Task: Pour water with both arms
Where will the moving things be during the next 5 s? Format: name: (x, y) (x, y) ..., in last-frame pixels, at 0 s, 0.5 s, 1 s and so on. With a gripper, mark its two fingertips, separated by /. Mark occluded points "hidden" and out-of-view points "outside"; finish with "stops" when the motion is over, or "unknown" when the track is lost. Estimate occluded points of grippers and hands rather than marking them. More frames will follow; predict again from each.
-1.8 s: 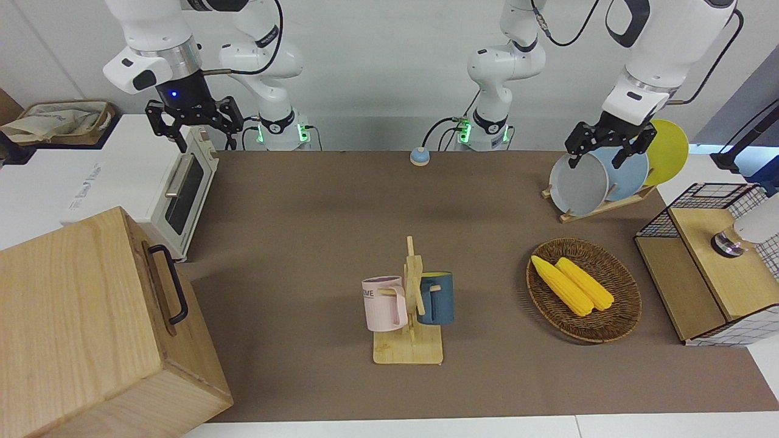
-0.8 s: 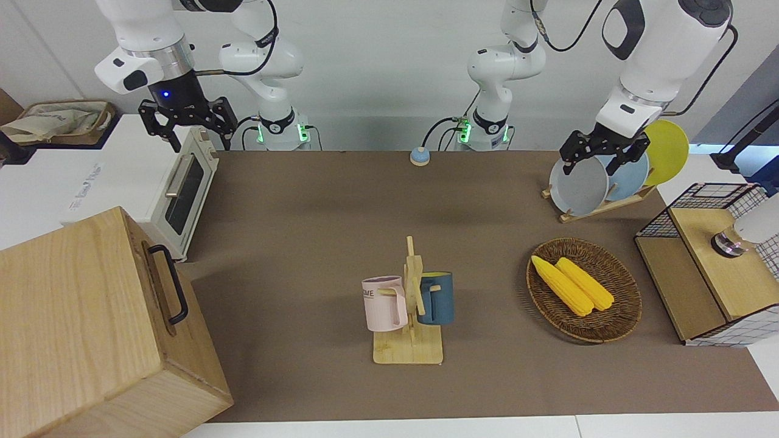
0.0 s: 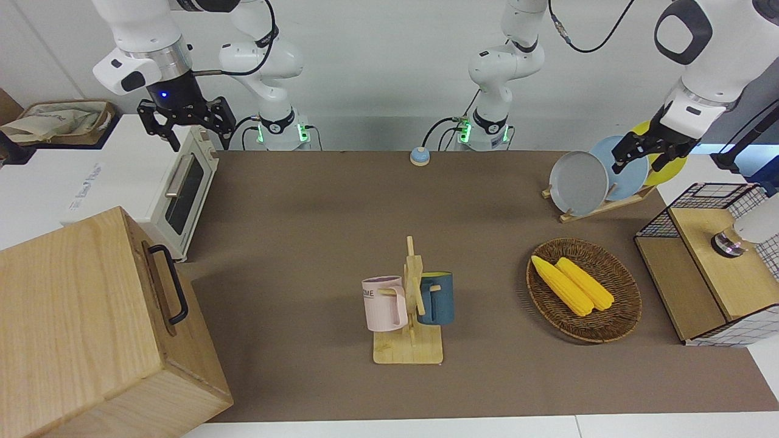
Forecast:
left gripper: (177, 151)/(226, 148) (206, 153)/(255, 147) (268, 171)/(313, 163) (313, 194)/(355, 185) (314, 227)/(357, 217) (325, 253)/(367, 241) (335, 274)/(376, 260) (340, 286)/(377, 272) (345, 293)/(374, 282) (350, 294)/(371, 285) (356, 295)/(367, 288)
right gripper: (615, 172)/(656, 170) (650, 160)/(690, 160) (677, 151)/(714, 165) (696, 152)/(728, 170) (712, 166)/(746, 179) (726, 188)/(756, 194) (737, 207)/(763, 209) (737, 218)/(762, 222) (736, 227)/(758, 233) (735, 230)/(754, 235) (733, 232)/(750, 237)

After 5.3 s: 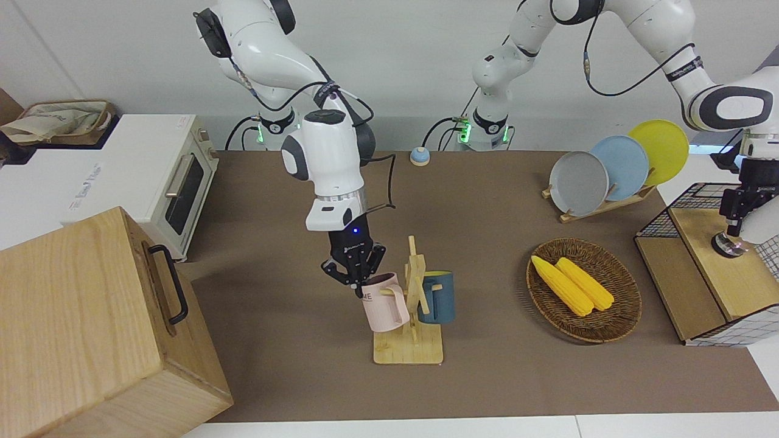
pink mug: (385, 303) (377, 303) (360, 305) (341, 302) (317, 299) (296, 289) (292, 257) (348, 232) (392, 219) (431, 212) (455, 211)
white bottle with shiny base: (755, 227) (755, 227) (757, 227) (769, 217) (776, 193) (778, 180) (771, 174) (741, 165) (697, 160) (646, 158) (600, 157)
left gripper: (359, 296)/(365, 290) (351, 297)/(356, 291) (335, 298)/(339, 292) (315, 295)/(319, 289) (293, 290)/(297, 284) (272, 281)/(277, 275) (269, 249)/(275, 243) (330, 223)/(336, 219) (379, 210)/(385, 207) (422, 205)/(428, 201) (448, 204)/(454, 200)
right gripper: (733, 234)/(747, 238) (734, 236)/(747, 240) (737, 235)/(750, 238) (755, 223)/(768, 226) (768, 198)/(778, 202) (771, 184)/(778, 187) (756, 181)/(769, 185) (711, 179)/(725, 182) (665, 176)/(680, 178) (617, 171)/(633, 174) (574, 167)/(590, 170)

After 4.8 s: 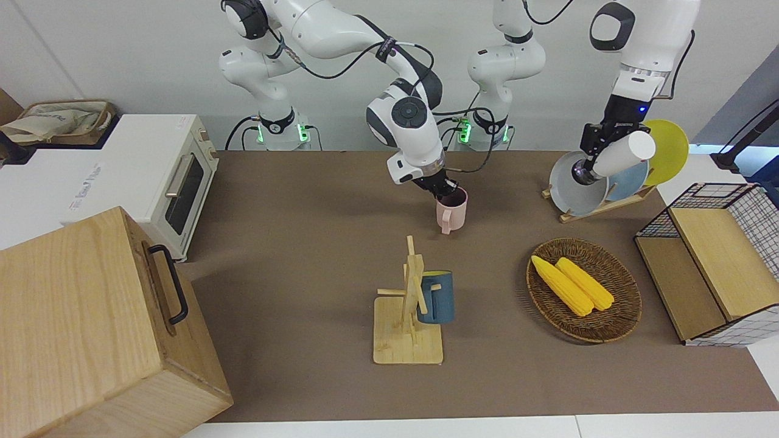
white bottle with shiny base: (616, 157) (579, 157) (572, 157) (541, 161) (512, 161) (495, 156) (483, 156) (476, 163) (470, 169) (467, 176) (469, 177)
left gripper: (444, 202)/(450, 198) (453, 206)/(460, 202) (453, 207)/(473, 202) (402, 184)/(436, 193) (318, 185)/(359, 189) (234, 187)/(281, 187) (191, 168)/(240, 165) (195, 162)/(244, 159) (198, 157)/(248, 152) stops
right gripper: (588, 168)/(604, 170) (555, 167)/(570, 169) (547, 165)/(563, 168) (520, 168)/(536, 170) (494, 164)/(510, 166) (480, 158)/(496, 161) (470, 157)/(487, 159) (464, 161)/(481, 163) (458, 165)/(475, 167) (457, 171)/(475, 174) (459, 171)/(477, 173)

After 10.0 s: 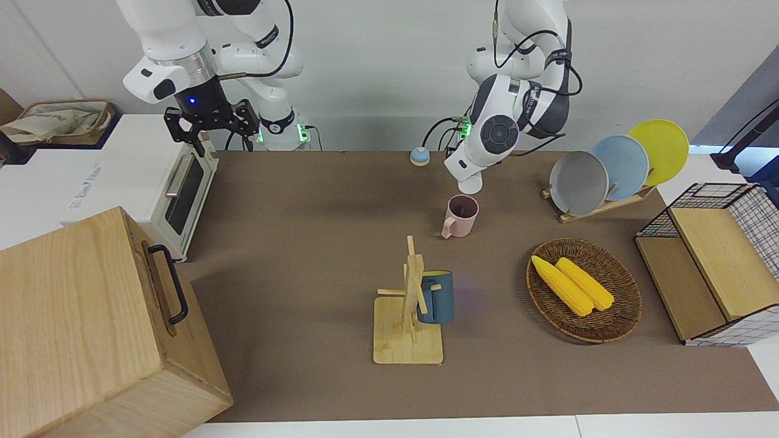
white bottle with shiny base: (470, 174) (470, 174) (469, 176) (468, 176) (467, 176) (467, 177) (477, 179) (487, 182) (522, 192) (570, 196) (629, 186)
right gripper: (461, 164)/(478, 167) (461, 164)/(478, 167) (460, 166)/(477, 169) (459, 168)/(476, 170) (458, 169)/(475, 171) (457, 171)/(475, 173) (464, 175)/(482, 178) (472, 180)/(489, 183) (502, 194)/(518, 196) (544, 203)/(560, 205) (601, 198)/(616, 202)

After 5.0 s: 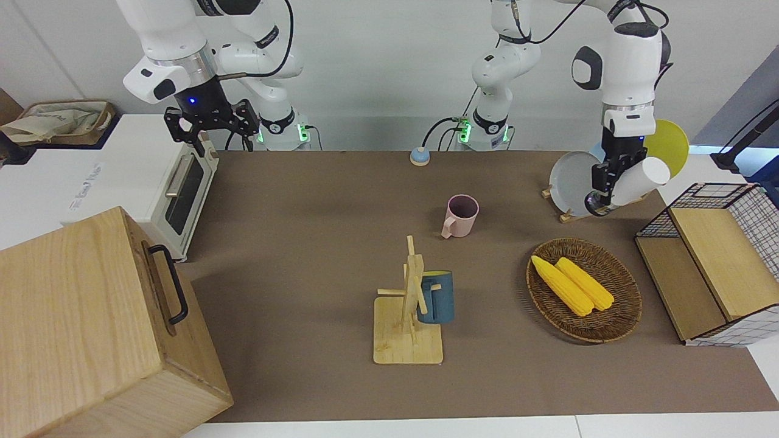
white bottle with shiny base: (629, 186) (707, 176) (758, 175) (772, 193) (772, 223) (766, 223) (761, 224) stops
right gripper: (601, 198)/(616, 202) (674, 194)/(689, 196) (736, 191)/(750, 193) (757, 201)/(771, 205) (757, 230)/(771, 234) (750, 231)/(763, 235) (743, 232)/(756, 235) (736, 233)/(750, 237) stops

